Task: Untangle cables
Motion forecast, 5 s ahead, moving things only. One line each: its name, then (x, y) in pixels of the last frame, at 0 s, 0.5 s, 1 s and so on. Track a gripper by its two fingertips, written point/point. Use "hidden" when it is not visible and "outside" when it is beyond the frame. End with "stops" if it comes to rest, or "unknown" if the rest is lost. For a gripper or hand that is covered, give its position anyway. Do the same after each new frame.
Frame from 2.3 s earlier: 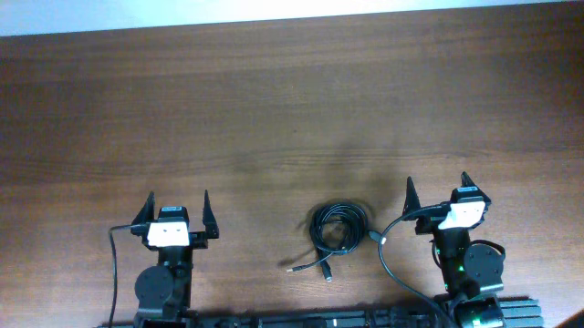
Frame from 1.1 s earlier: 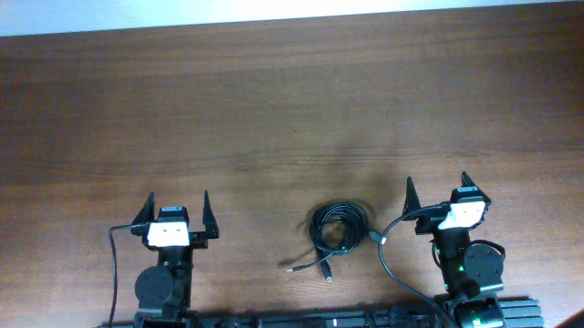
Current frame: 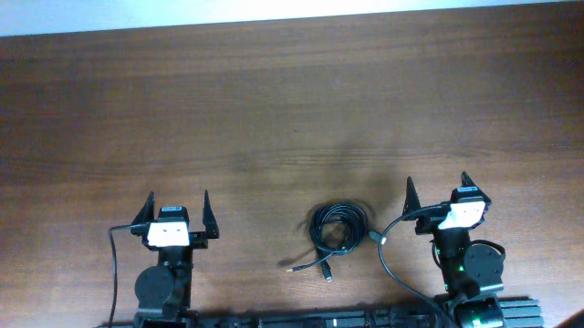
robot's left gripper: (155, 193)/(205, 192) (155, 193)/(205, 192) (155, 193)/(205, 192) (155, 193)/(205, 191) (175, 189)/(224, 196) (175, 179)/(225, 189) (205, 150)/(249, 170) (251, 140)/(283, 172) (298, 171)/(317, 209) (316, 182)/(331, 221) (324, 198)/(338, 236)

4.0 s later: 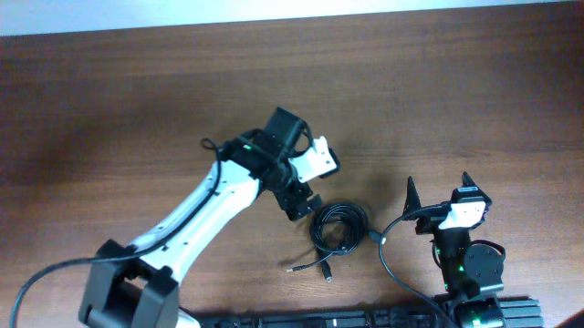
black cable bundle: (338, 233) (338, 233) (338, 233) (338, 233) (337, 233) (334, 207) (333, 167) (329, 129) (318, 91) (336, 88) (317, 94)
robot's left gripper: (298, 171)/(317, 209) (316, 182)/(331, 221) (324, 198)/(338, 236) (326, 199)/(338, 235) (331, 207)/(334, 216) (323, 188)/(326, 194) (307, 133)/(311, 137) (291, 105)/(296, 107) (286, 88)/(290, 88) (317, 79)/(321, 80) (302, 80)/(305, 83)
robot's right gripper: (410, 178)/(459, 173) (410, 178)/(459, 173) (410, 178)/(459, 173) (410, 178)/(459, 173) (410, 178)/(459, 173) (410, 178)/(459, 173) (410, 178)/(459, 173) (414, 171)/(464, 165) (422, 186)/(476, 177) (404, 166)/(455, 151) (386, 170)/(429, 150)

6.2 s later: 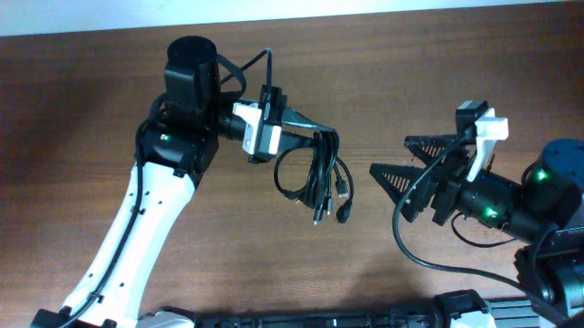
black cable bundle: (319, 175) (352, 179) (358, 168) (362, 169) (363, 181) (361, 175) (361, 165) (367, 172) (367, 164) (367, 180) (360, 174)
robot's left gripper: (332, 135)/(331, 140) (367, 139)/(366, 145) (367, 131)/(366, 136) (366, 150)/(365, 154) (363, 164)/(362, 168) (362, 160)/(362, 163) (358, 153)/(357, 155) (366, 161)/(365, 164) (366, 144)/(366, 146) (365, 167)/(364, 170) (363, 173)/(362, 175)
robot's right gripper: (373, 167)/(403, 142) (363, 166)/(390, 151) (361, 159)/(389, 151) (379, 149)/(416, 147) (395, 142)/(439, 144) (412, 146)/(460, 150) (395, 166)/(442, 154) (387, 166)/(431, 152) (385, 173)/(429, 160) (381, 160)/(424, 146) (412, 137)/(465, 135)

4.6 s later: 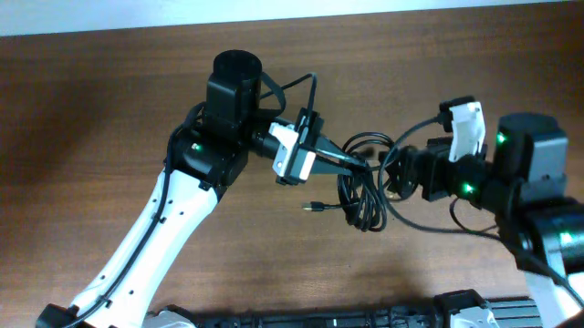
black cable bundle: (367, 185) (358, 171) (351, 156) (350, 136) (354, 122) (375, 130) (375, 123) (368, 121) (363, 124) (359, 128) (355, 132)
robot's left gripper: (364, 170)/(363, 173) (360, 171)/(359, 173) (342, 125)/(342, 128) (316, 88)/(317, 90) (346, 94)/(347, 96) (373, 107)/(374, 110) (346, 74)/(362, 128) (328, 77)/(347, 124) (283, 77)/(322, 105) (259, 67)/(294, 92) (280, 62)/(305, 86)
robot's right gripper: (382, 155)/(426, 143) (421, 135)/(476, 134) (390, 149)/(438, 138) (365, 161)/(401, 134) (358, 150)/(388, 114) (366, 142)/(378, 126) (376, 130)/(377, 130) (371, 130)/(371, 129) (365, 141)/(365, 141) (364, 143)/(364, 142) (360, 146)/(360, 145)

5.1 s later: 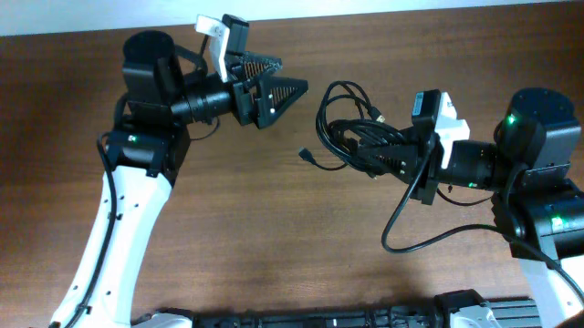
black cable bundle: (354, 133) (351, 131) (349, 128) (346, 126) (368, 101) (360, 110) (349, 133) (339, 157) (336, 160) stops
robot's left gripper: (283, 65)/(307, 86) (316, 83)/(341, 100) (313, 100)/(338, 108) (306, 106)/(336, 115) (283, 98)/(310, 96) (293, 72)/(315, 80) (300, 59)/(318, 93) (315, 84)/(329, 123) (294, 86)/(299, 128) (297, 93)/(296, 138) (314, 105)/(310, 153)
robot's right gripper: (359, 148)/(360, 147) (360, 142)/(360, 141) (360, 138)/(360, 138) (363, 128)/(363, 128) (377, 100)/(377, 99) (369, 112)/(369, 112) (355, 140)/(355, 139) (354, 154)/(354, 154) stops

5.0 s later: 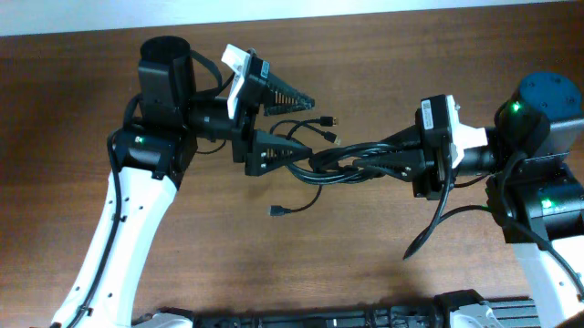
black cable bundle: (334, 160) (335, 159) (336, 158) (340, 148) (343, 139) (330, 109) (315, 75) (343, 80) (367, 86) (373, 91) (376, 98)
robot's left gripper: (314, 105)/(310, 153) (316, 112)/(305, 162) (326, 112)/(322, 158) (329, 127)/(330, 136) (338, 127)/(339, 129) (330, 112)/(331, 112) (286, 72)/(286, 73) (325, 87)/(326, 87) (344, 94)/(345, 95) (356, 103)/(357, 103) (357, 104)/(357, 105)
robot's right gripper: (355, 158)/(355, 157) (355, 157)/(355, 156) (355, 156)/(355, 155) (355, 150)/(355, 149) (355, 149)/(355, 148) (350, 163)/(355, 103) (349, 113)/(372, 83) (346, 125)/(362, 93) (344, 117)/(357, 93) (347, 108)/(355, 93) (351, 100)/(351, 99)

